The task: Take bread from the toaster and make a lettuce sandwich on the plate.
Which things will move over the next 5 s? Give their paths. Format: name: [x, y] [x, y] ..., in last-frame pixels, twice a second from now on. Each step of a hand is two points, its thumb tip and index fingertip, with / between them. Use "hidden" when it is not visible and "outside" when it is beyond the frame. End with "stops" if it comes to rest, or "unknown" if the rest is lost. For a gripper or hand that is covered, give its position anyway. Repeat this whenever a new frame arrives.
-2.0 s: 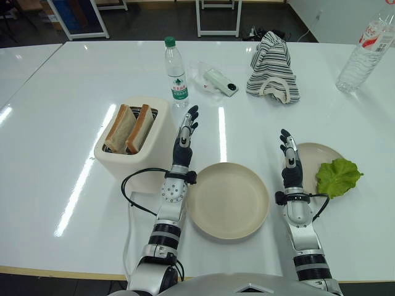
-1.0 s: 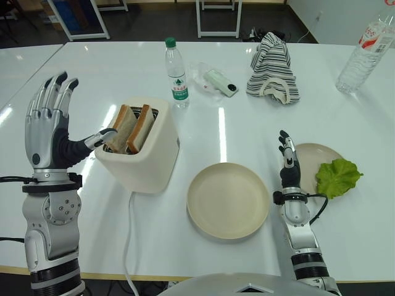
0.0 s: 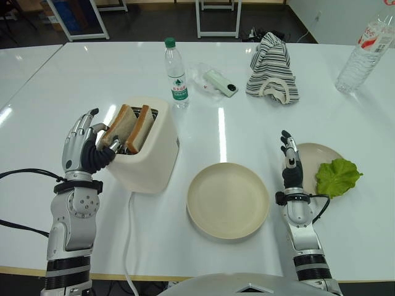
slice of white bread: [121, 131] [94, 85] [235, 157] [232, 194] [234, 200] stops
green lettuce leaf: [338, 178] [338, 178] [338, 178] [338, 178] [338, 178] [338, 178] [337, 178] [337, 178] [335, 180] [330, 178] [326, 175]
left robot hand: [118, 140]/[108, 128] [81, 96]/[69, 82] [222, 146]/[216, 133] [225, 180]/[216, 167] [224, 194]/[216, 166] [214, 185]/[210, 150] [210, 182]/[209, 148] [213, 183]/[212, 149] [214, 184]/[213, 151] [215, 186]/[214, 152] [216, 187]/[215, 154]
right robot hand: [289, 149]/[283, 131] [289, 149]/[283, 131] [291, 149]/[285, 131] [300, 147]/[294, 130] [302, 148]/[300, 127] [307, 153]/[328, 116] [322, 173]/[348, 143] [327, 185]/[343, 164] [333, 187]/[339, 171] [328, 182]/[335, 164] [323, 177]/[329, 159]

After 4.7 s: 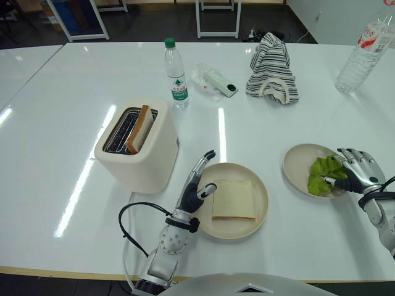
green lettuce leaf: [327, 175] [325, 175] [323, 175] [319, 166] [289, 158] [248, 187] [237, 195] [232, 197] [235, 196] stops
left robot hand: [215, 186]/[215, 153] [216, 187]/[215, 154] [217, 188]/[216, 155] [214, 187]/[212, 154] [206, 179]/[204, 144] [206, 180]/[204, 144] [206, 180]/[205, 144] [207, 181]/[206, 145] [207, 181]/[206, 145] [191, 170]/[181, 135] [165, 152]/[140, 116]
right robot hand: [323, 178]/[333, 157] [322, 176]/[326, 159] [322, 175]/[320, 162] [320, 166]/[321, 152] [295, 158]/[293, 146] [251, 186]/[247, 175] [239, 196]/[235, 185] [233, 199]/[229, 185] [231, 207]/[225, 177] [262, 186]/[249, 155] [317, 147]/[290, 123]

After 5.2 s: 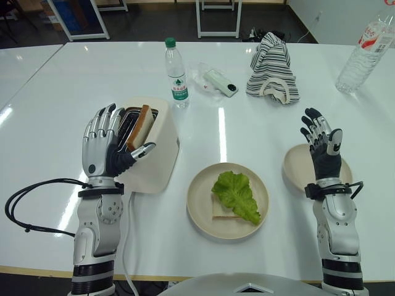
slice of white bread: [141, 131] [139, 130] [132, 103] [184, 132] [238, 168] [238, 175] [233, 185] [238, 191] [235, 193] [231, 195] [228, 196]
left robot hand: [155, 145]/[123, 109] [140, 140]/[124, 125] [121, 113]/[109, 103] [168, 129]/[159, 121] [219, 153]/[214, 146] [225, 157]/[218, 149] [223, 168]/[217, 162] [228, 175]/[222, 168] [227, 174]/[220, 167] [226, 173]/[217, 165] [222, 165]/[212, 136]
right robot hand: [339, 131]/[307, 110] [335, 132]/[305, 112] [335, 134]/[306, 114] [337, 136]/[310, 116] [339, 137]/[314, 118] [335, 139]/[311, 121] [331, 141]/[310, 123] [325, 144]/[305, 125] [290, 179]/[276, 152] [255, 215]/[246, 180] [228, 243]/[223, 202]

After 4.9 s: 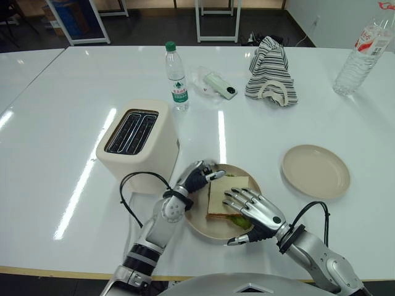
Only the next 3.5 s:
slice of white bread: [229, 200] [229, 200] [229, 200] [229, 188] [228, 174] [228, 160] [227, 150] [225, 140]
slice of white bread: [228, 196] [228, 196] [229, 196] [229, 184] [229, 169] [228, 155] [227, 145] [226, 135]
green lettuce leaf: [231, 200] [231, 200] [231, 200] [230, 188] [230, 173] [229, 159] [228, 149] [227, 139]
large beige plate: [222, 202] [222, 202] [222, 202] [223, 189] [223, 173] [224, 159] [223, 149] [222, 139]
left robot hand: [225, 173]/[215, 163] [210, 157]/[200, 123] [192, 196]/[194, 180] [196, 206]/[200, 195] [205, 205]/[209, 196] [210, 200]/[213, 190] [198, 174]/[204, 160] [186, 148]/[194, 129]
right robot hand: [228, 243]/[223, 202] [229, 243]/[223, 201] [248, 217]/[244, 199] [247, 209]/[245, 198] [241, 207]/[239, 196] [240, 201]/[239, 190] [263, 177]/[260, 162] [285, 153]/[281, 134]

